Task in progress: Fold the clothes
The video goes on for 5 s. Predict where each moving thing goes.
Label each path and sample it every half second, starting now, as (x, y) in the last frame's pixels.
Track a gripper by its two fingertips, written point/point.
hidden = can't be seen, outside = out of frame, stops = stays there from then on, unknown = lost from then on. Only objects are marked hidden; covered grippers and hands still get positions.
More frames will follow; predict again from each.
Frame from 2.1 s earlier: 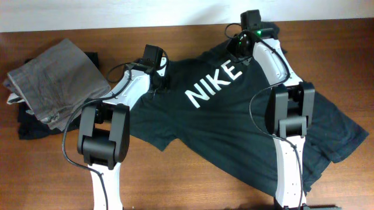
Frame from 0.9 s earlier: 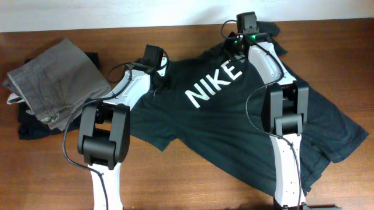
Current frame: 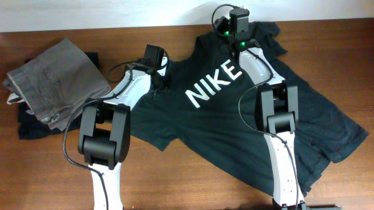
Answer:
robot's left gripper: (164, 86)/(164, 86) (158, 70)/(158, 70) (156, 35)/(156, 35) (159, 28)/(159, 28) (164, 18)/(164, 18) (185, 21)/(185, 21) (204, 35)/(204, 35) (194, 59)/(194, 59) (172, 65)/(172, 65) (160, 65)/(160, 65) (155, 41)/(155, 41)
robot's right gripper: (215, 19)/(223, 25) (234, 20)/(249, 32) (262, 27)/(285, 40) (274, 58)/(302, 69) (297, 54)/(332, 68) (288, 100)/(320, 112) (298, 113)/(318, 127) (296, 113)/(317, 127) (296, 113)/(317, 127) (301, 116)/(318, 127) (323, 132)/(325, 134)

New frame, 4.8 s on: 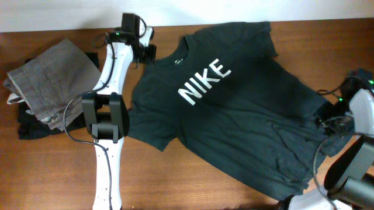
dark green Nike T-shirt: (241, 110) (241, 110) (245, 108) (248, 107) (248, 107) (248, 107) (246, 107) (242, 106) stops
robot's left gripper: (152, 55)/(152, 55) (160, 43)/(160, 43) (158, 45)/(158, 45) (164, 40)/(164, 40) (198, 22)/(198, 22) (197, 44)/(197, 44) (190, 48)/(190, 48) (169, 46)/(169, 46) (160, 26)/(161, 26) (131, 28)/(132, 28) (138, 42)/(139, 41)
robot's right gripper: (319, 129)/(324, 133) (323, 130)/(323, 130) (335, 106)/(335, 106) (331, 88)/(338, 94) (340, 73)/(353, 84) (327, 70)/(340, 80) (322, 75)/(337, 85) (323, 78)/(338, 88) (323, 89)/(338, 100) (318, 92)/(326, 97) (311, 109)/(311, 109)

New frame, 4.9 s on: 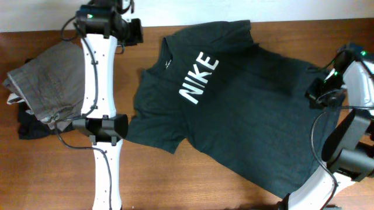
robot's left gripper: (136, 38)/(137, 38) (139, 48)/(141, 48) (140, 46)/(141, 46) (139, 42)/(140, 42) (113, 20)/(118, 19) (113, 19)/(121, 18) (120, 31)/(128, 30) (124, 31)/(131, 30) (119, 29)/(126, 28) stops
robot's right gripper: (311, 107)/(311, 107) (322, 111)/(322, 111) (330, 97)/(330, 97) (346, 79)/(353, 83) (360, 85)/(366, 90) (324, 112)/(331, 117) (288, 158)/(294, 164) (313, 173)/(318, 186) (317, 181)/(321, 196) (315, 175)/(320, 188) (312, 170)/(317, 191)

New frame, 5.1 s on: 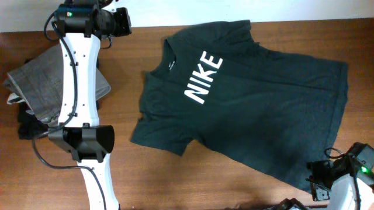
dark green Nike T-shirt: (243, 103) (243, 103) (243, 103) (243, 103) (243, 103) (243, 103) (243, 103) (243, 103) (243, 103) (243, 101) (247, 94)
robot's left gripper: (120, 27)/(127, 25) (122, 31)/(130, 30) (118, 54)/(126, 51) (125, 79)/(134, 77) (129, 96)/(139, 94) (131, 133)/(140, 132) (129, 137)/(143, 135) (138, 136)/(138, 136) (138, 136)/(138, 136) (139, 133)/(139, 133) (139, 94)/(139, 94)
robot's right gripper: (310, 171)/(314, 191) (303, 176)/(307, 193) (303, 176)/(307, 192) (303, 175)/(308, 193) (303, 175)/(308, 193) (304, 174)/(309, 191) (304, 174)/(308, 189) (307, 179)/(307, 179) (306, 177)/(308, 183) (308, 179)/(308, 179) (321, 163)/(321, 163)

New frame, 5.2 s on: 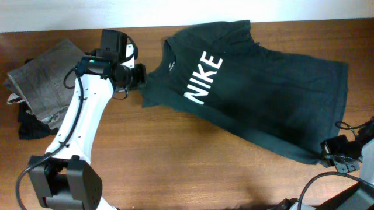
robot's left gripper: (140, 80)/(140, 80) (154, 67)/(154, 67) (158, 62)/(158, 62) (170, 61)/(170, 61) (170, 51)/(170, 51) (175, 49)/(175, 49) (181, 51)/(188, 53) (166, 46)/(167, 47) (163, 73)/(163, 73) (162, 89)/(162, 89) (156, 103)/(156, 103)
robot's right gripper: (321, 158)/(321, 158) (318, 140)/(318, 140) (321, 139)/(321, 139) (322, 136)/(322, 136) (328, 126)/(328, 126) (329, 127)/(329, 128) (327, 122)/(330, 127) (328, 103)/(341, 119) (323, 106)/(332, 116) (319, 107)/(328, 117) (301, 107)/(312, 116)

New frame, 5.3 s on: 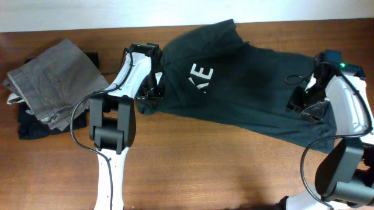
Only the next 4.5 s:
robot's left gripper: (153, 107)/(153, 107) (151, 107)/(151, 107) (147, 113)/(147, 113) (150, 116)/(150, 116) (150, 98)/(150, 98) (130, 63)/(130, 63) (118, 58)/(135, 53) (111, 60)/(136, 52) stops
robot's right gripper: (290, 111)/(303, 118) (326, 125)/(326, 125) (316, 137)/(316, 137) (327, 147)/(327, 147) (334, 143)/(334, 143) (265, 89)/(272, 90) (193, 95)/(202, 88) (181, 99)/(192, 90) (177, 100)/(188, 91) (176, 100)/(187, 93)

